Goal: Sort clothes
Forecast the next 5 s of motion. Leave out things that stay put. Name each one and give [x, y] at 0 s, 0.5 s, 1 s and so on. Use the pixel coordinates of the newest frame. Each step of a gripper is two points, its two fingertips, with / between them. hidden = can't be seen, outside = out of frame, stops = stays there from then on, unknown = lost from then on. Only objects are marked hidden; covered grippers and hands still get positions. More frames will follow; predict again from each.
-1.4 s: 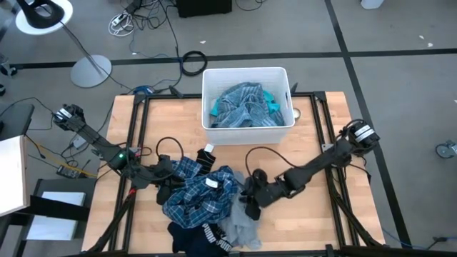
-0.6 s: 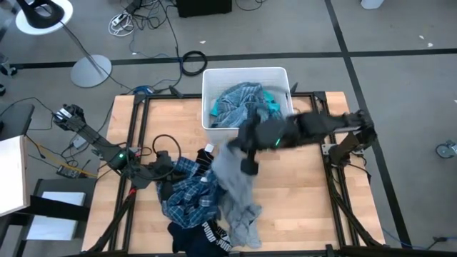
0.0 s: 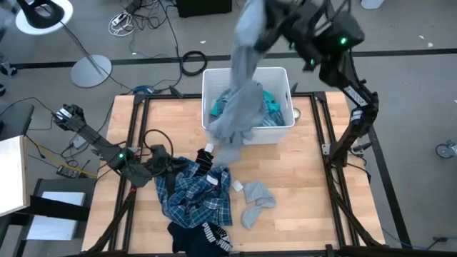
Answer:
gray shirt: [239, 91] [242, 101] [244, 110] [247, 119] [248, 120] [249, 119] [249, 116] [251, 113] [257, 106] stops
robot's right gripper: outside [250, 43]/[250, 43] [246, 108]/[249, 105] [247, 112]/[251, 109] [239, 94]/[243, 92] [231, 113]/[234, 112] [242, 136]/[246, 135] [241, 118]/[245, 117] [266, 92]/[270, 90] [272, 77]/[273, 76] [286, 109]/[287, 109]

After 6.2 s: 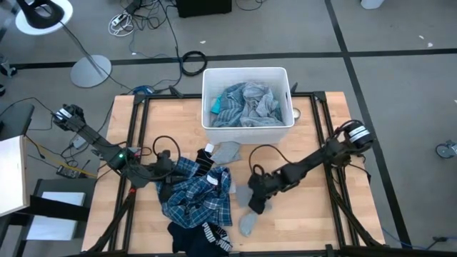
gray sock with white tag: [251, 207] [249, 183] [231, 92] [235, 101] [239, 109] [239, 109] [239, 109] [239, 109] hidden hidden [239, 109]
blue plaid shirt: [195, 193] [195, 193] [195, 193] [195, 193] [195, 193] [195, 193] [197, 192] [207, 182] [233, 138] [250, 90] [267, 41]
robot's left gripper: [188, 175]/[188, 180] [188, 176]/[189, 180] [190, 174]/[190, 177] [190, 168]/[191, 173] [189, 174]/[190, 183] [181, 188]/[180, 196] [181, 185]/[182, 194] [189, 180]/[189, 181] [207, 132]/[207, 132] [238, 51]/[238, 52] [247, 33]/[247, 33]
robot's right gripper: [253, 201]/[255, 197] [252, 174]/[252, 174] [240, 87]/[241, 87] [241, 87]/[245, 84] [248, 114]/[253, 106] [259, 152]/[266, 144] [273, 185]/[281, 178] [276, 201]/[283, 194] [280, 198]/[284, 190] [281, 196]/[283, 189] [279, 192]/[282, 184]

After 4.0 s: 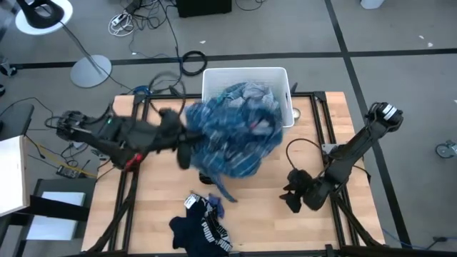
blue plaid shirt: [233, 138] [250, 90] [267, 41] [249, 104] stops
robot's left gripper: [207, 132]/[207, 132] [238, 51]/[238, 52] [247, 33]/[247, 33] [244, 100]/[245, 100] [244, 114]/[246, 119] [240, 101]/[243, 109] [226, 103]/[230, 113] [203, 132]/[209, 141] [204, 157]/[209, 165] [205, 161]/[209, 169] [207, 173]/[207, 173]
robot's right gripper: [280, 198]/[284, 190] [281, 196]/[283, 189] [279, 192]/[282, 184] [272, 171]/[278, 165] [269, 164]/[275, 160] [268, 164]/[274, 159] [268, 171]/[273, 166] [269, 181]/[273, 175] [269, 181]/[273, 175] [267, 174]/[271, 169] [266, 172]/[270, 167]

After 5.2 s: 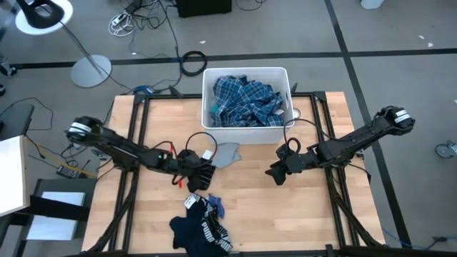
black striped sock: [205, 171] [201, 158] [216, 106] [219, 109] [213, 110] stops
robot's left gripper: [203, 173]/[203, 173] [204, 159]/[204, 159] [214, 100]/[214, 101] [216, 86]/[219, 90] [213, 89]/[216, 94] [207, 130]/[209, 135] [205, 155]/[207, 160] [194, 153]/[195, 158] [178, 148]/[179, 154] [171, 143]/[172, 149] [170, 141]/[171, 146]
robot's right gripper: [266, 173]/[270, 167] [266, 175]/[270, 169] [264, 174]/[268, 168] [263, 169]/[268, 163] [263, 168]/[267, 162] [262, 175]/[266, 169] [259, 184]/[259, 175] [237, 187]/[239, 179] [225, 176]/[228, 168] [224, 173]/[228, 165] [225, 158]/[229, 151]

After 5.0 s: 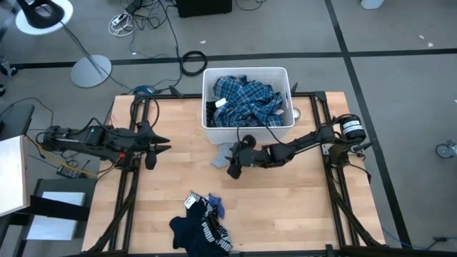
gray ankle sock: [226, 155] [224, 164] [223, 148] [227, 98] [239, 96] stops
robot's left gripper: [170, 141]/[171, 146] [170, 141]/[171, 146] [170, 140]/[171, 145] [170, 138]/[172, 143] [170, 138]/[172, 143] [173, 140]/[174, 145] [190, 161]/[191, 166] [202, 189]/[204, 194] [205, 211]/[208, 215] [204, 219]/[208, 223] [212, 215]/[212, 216]
robot's right gripper: [225, 158]/[229, 151] [226, 166]/[229, 162] [226, 148]/[226, 148] [230, 90]/[231, 90] [238, 88]/[243, 84] [247, 100]/[253, 92] [276, 141]/[281, 133] [287, 166]/[291, 157] [286, 185]/[289, 176] [288, 197]/[292, 188] [288, 199]/[292, 190]

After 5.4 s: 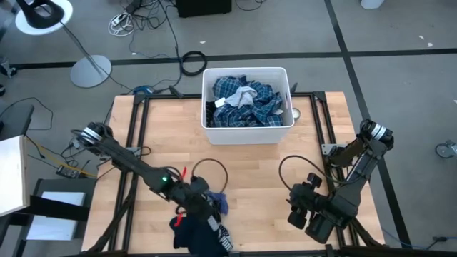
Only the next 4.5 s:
navy underwear with striped waistband: [201, 228] [205, 202] [211, 193] [213, 194] [214, 194] [211, 192] [203, 159] [185, 124] [191, 104] [225, 95]
small blue sock: [218, 202] [226, 181] [229, 173] stops
robot's left gripper: [209, 208]/[209, 208] [204, 182]/[204, 182] [202, 186]/[203, 187] [202, 194]/[204, 197] [201, 193]/[202, 193] [202, 179]/[202, 180] [192, 139]/[192, 139] [165, 83]/[165, 83] [181, 59]/[181, 59] [214, 54]/[214, 54]
robot's right gripper: [288, 200]/[292, 191] [282, 193]/[287, 184] [278, 188]/[283, 179] [278, 188]/[283, 179] [278, 187]/[283, 179] [276, 186]/[281, 177] [275, 186]/[280, 178] [271, 184]/[276, 176] [266, 175]/[272, 167] [262, 167]/[269, 160]

